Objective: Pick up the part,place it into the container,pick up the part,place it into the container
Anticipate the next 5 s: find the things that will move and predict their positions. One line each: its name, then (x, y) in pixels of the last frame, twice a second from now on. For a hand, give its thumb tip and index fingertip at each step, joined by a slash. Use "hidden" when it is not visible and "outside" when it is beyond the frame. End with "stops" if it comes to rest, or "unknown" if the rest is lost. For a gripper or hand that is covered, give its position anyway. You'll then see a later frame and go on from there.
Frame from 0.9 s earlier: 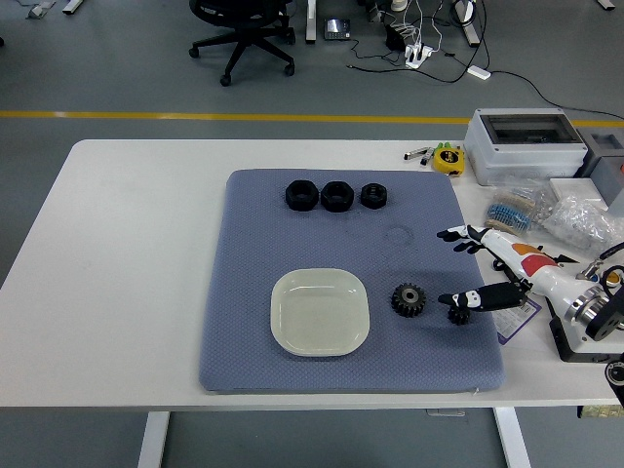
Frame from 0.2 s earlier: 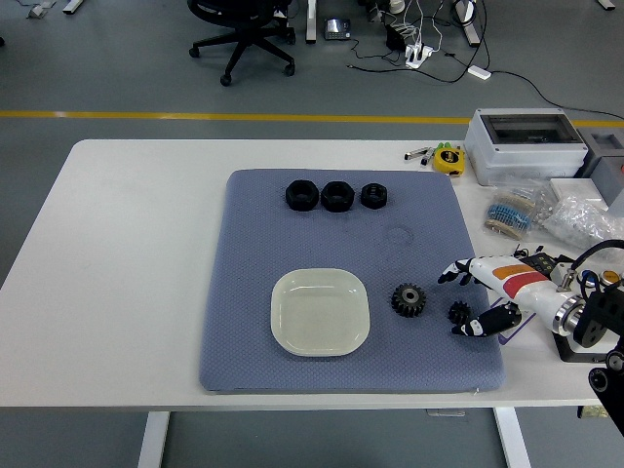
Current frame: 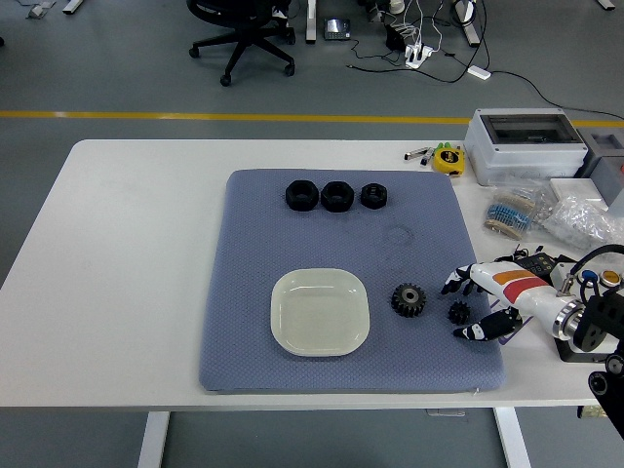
small black gear: (459, 313) (461, 309) (464, 299) (433, 277) (346, 285) (302, 326) (296, 335) stops
white five-fingered robot hand: (453, 332)/(442, 292) (462, 322)/(452, 302) (462, 311)/(452, 294) (433, 291)/(422, 274) (351, 299)/(334, 281) (321, 330)/(275, 262) (359, 318)/(315, 242) (390, 323)/(358, 263) (407, 318)/(383, 270) (411, 315)/(394, 278) (411, 306)/(395, 275)

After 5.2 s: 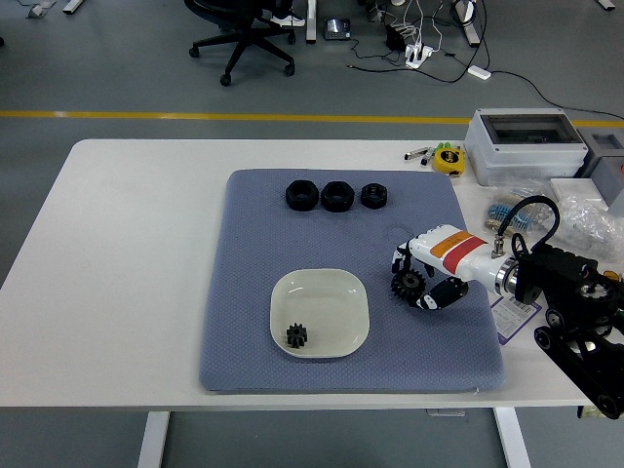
large black gear: (409, 285) (379, 260) (331, 278) (316, 298) (310, 302) stops
white five-fingered robot hand: (409, 301)/(394, 270) (382, 280)/(364, 245) (336, 297)/(313, 264) (332, 317)/(293, 266) (348, 289)/(314, 221) (389, 216)/(387, 153) (494, 166)/(479, 114) (565, 143)/(533, 122) (579, 139)/(549, 135) (584, 144)/(558, 138) (582, 145)/(559, 142)

